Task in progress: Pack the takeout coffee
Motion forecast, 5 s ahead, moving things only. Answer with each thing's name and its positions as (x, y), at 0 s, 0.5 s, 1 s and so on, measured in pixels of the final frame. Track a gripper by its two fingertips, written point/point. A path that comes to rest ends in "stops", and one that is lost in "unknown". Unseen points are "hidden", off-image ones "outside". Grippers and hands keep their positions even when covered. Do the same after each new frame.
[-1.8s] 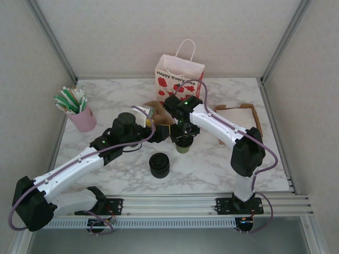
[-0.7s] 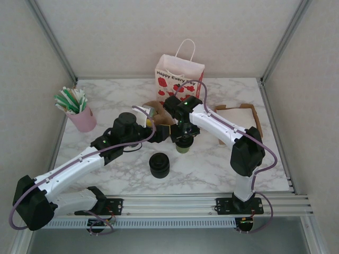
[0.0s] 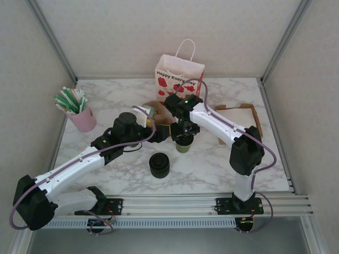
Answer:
robot's left gripper: (153, 121)/(169, 126) (154, 121)/(169, 126) (155, 121)/(170, 126) (157, 123)/(168, 126) (160, 128)/(166, 129) (164, 134)/(167, 134) (170, 140)/(171, 140) (175, 141)/(175, 141) (173, 141)/(174, 141) (169, 138)/(170, 138) (168, 138)/(168, 138)

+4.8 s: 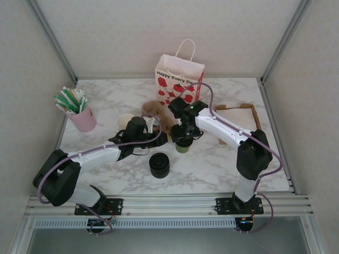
robot's left gripper: (168, 138)/(169, 138) (167, 138)/(168, 138) (167, 138)/(168, 137) (167, 137)/(168, 137) (166, 138)/(168, 138) (167, 135)/(169, 135) (174, 128)/(177, 127) (176, 132)/(179, 132) (176, 134)/(178, 134) (176, 135)/(178, 134) (176, 139)/(179, 138)
robot's right gripper: (177, 140)/(191, 136) (177, 140)/(191, 136) (178, 141)/(191, 136) (178, 142)/(192, 136) (178, 143)/(193, 136) (183, 142)/(196, 138) (193, 136)/(193, 136) (190, 137)/(190, 137) (189, 137)/(190, 137) (189, 136)/(190, 136) (187, 133)/(189, 133)

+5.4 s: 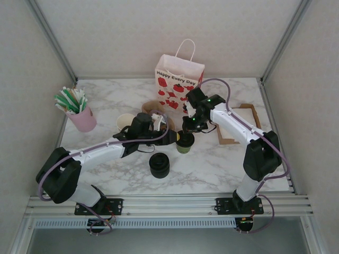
robot's right gripper: (186, 132)/(189, 132) (189, 135)/(191, 135) (189, 136)/(191, 136) (189, 136)/(191, 136) (189, 136)/(191, 136) (189, 136)/(191, 136) (188, 134)/(191, 134) (188, 134)/(191, 133) (189, 134)/(192, 134) (189, 135)/(192, 135) (189, 138)/(191, 138)

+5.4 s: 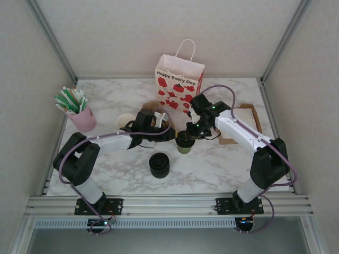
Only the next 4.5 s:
robot's left gripper: (176, 136)/(177, 136) (176, 136)/(178, 136) (175, 137)/(177, 137) (173, 142)/(178, 141) (171, 137)/(176, 136) (174, 136)/(177, 135) (175, 138)/(177, 137) (174, 141)/(178, 140) (172, 138)/(180, 136) (162, 123)/(175, 123)
robot's right gripper: (189, 138)/(191, 138) (189, 139)/(191, 139) (189, 138)/(191, 138) (188, 135)/(192, 135) (190, 138)/(191, 138) (189, 140)/(190, 140) (189, 138)/(190, 138) (189, 136)/(191, 136) (188, 134)/(195, 134) (192, 132)/(209, 131)

